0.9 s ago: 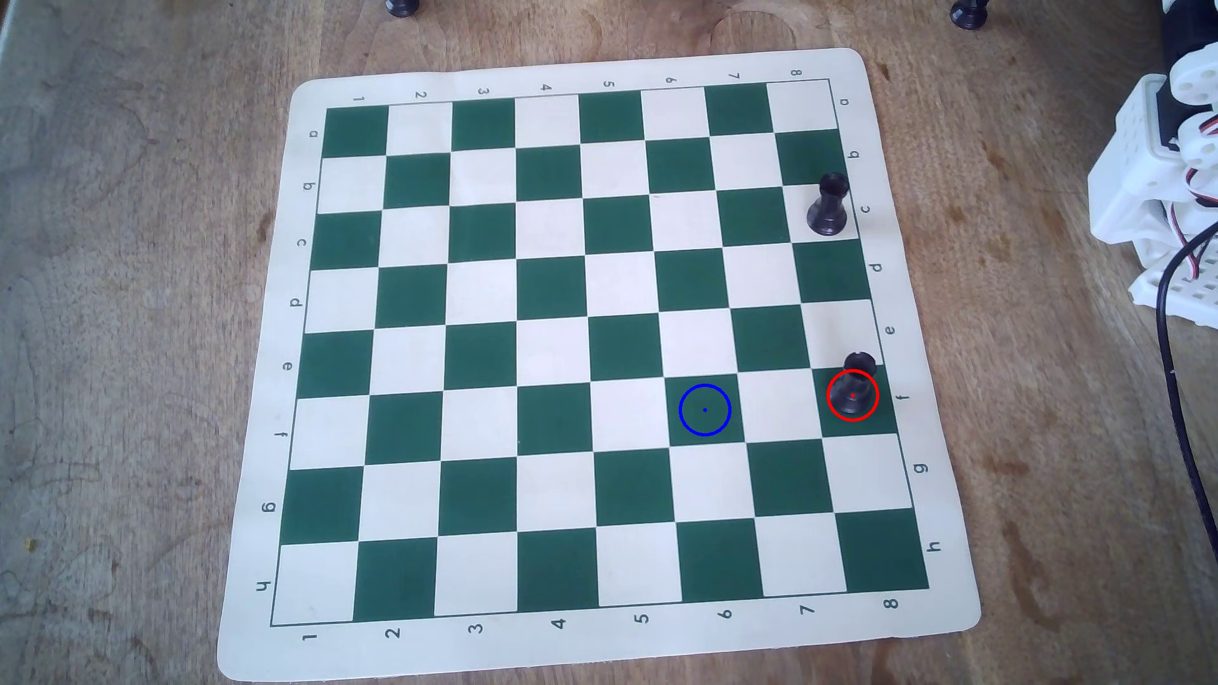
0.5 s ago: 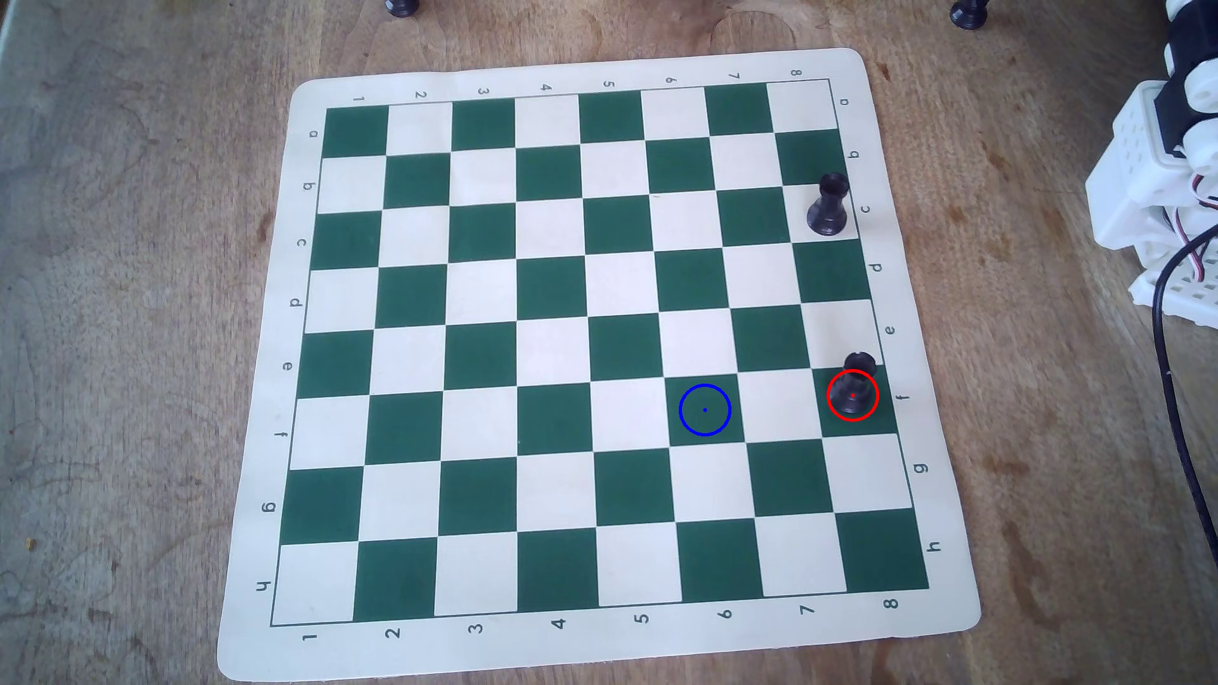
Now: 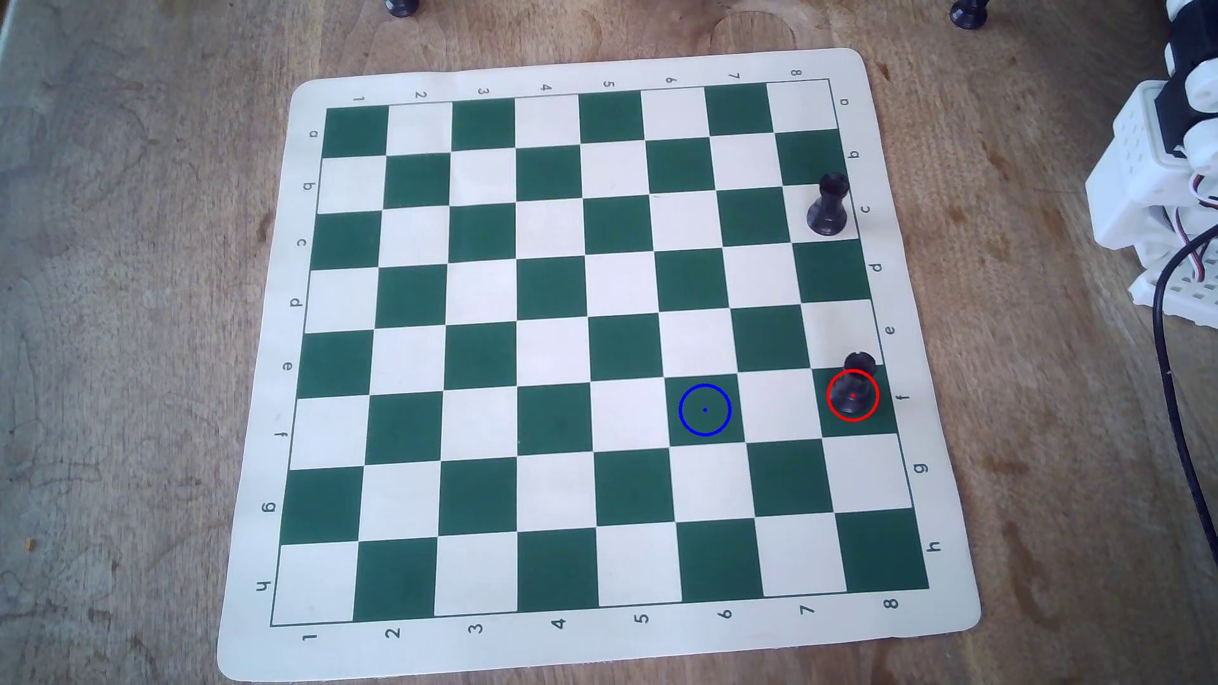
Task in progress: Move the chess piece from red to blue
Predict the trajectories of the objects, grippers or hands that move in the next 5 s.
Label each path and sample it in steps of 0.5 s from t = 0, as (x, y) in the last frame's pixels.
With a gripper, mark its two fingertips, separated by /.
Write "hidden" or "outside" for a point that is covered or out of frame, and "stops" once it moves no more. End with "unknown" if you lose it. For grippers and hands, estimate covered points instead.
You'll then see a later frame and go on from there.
gripper: outside outside outside outside outside (988, 142)/(999, 94) (991, 237)/(994, 185) (960, 333)/(957, 280) (884, 384)/(884, 333) (860, 396)/(859, 347) (843, 396)/(843, 348)

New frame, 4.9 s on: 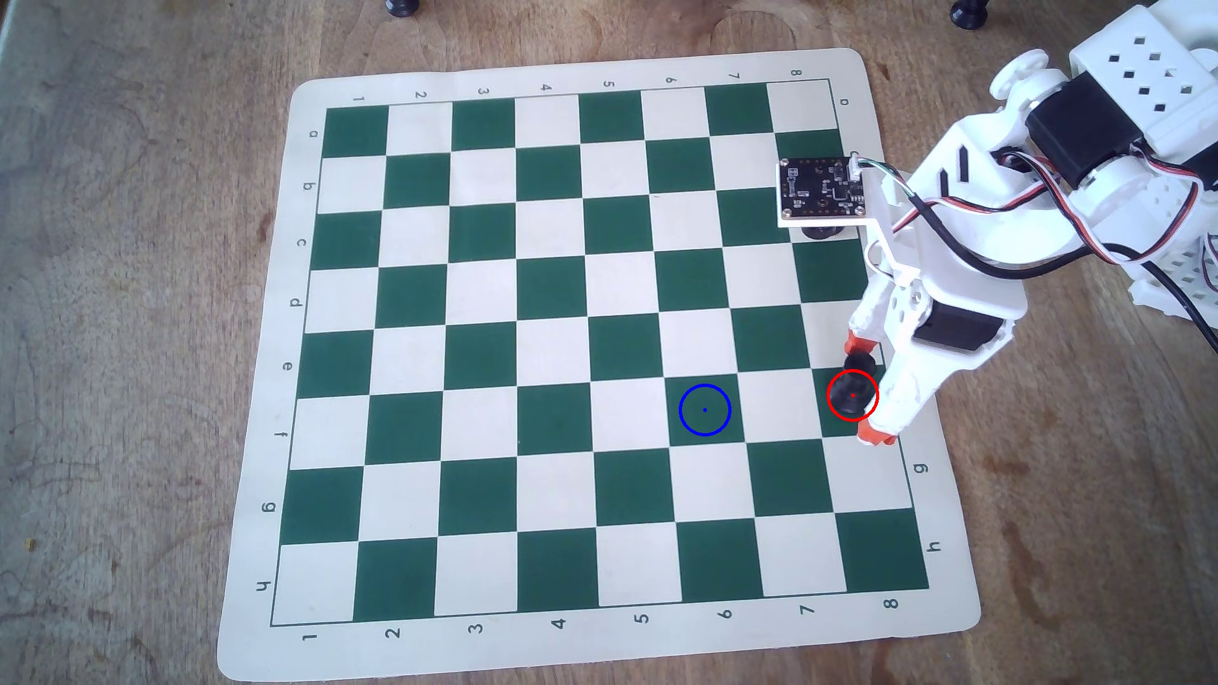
black chess rook: (855, 386) (853, 384) (853, 379) (870, 354) (894, 253) (824, 304) (754, 354) (711, 388) (709, 396) stops
gripper: (843, 397)/(844, 349) (840, 397)/(840, 361) (841, 395)/(841, 384) (858, 376)/(858, 365) (878, 270)/(878, 259) (730, 363)/(733, 352) (697, 403)/(699, 392) (692, 414)/(695, 404) (690, 420)/(700, 384) (690, 397)/(704, 346) (803, 199)/(803, 198)

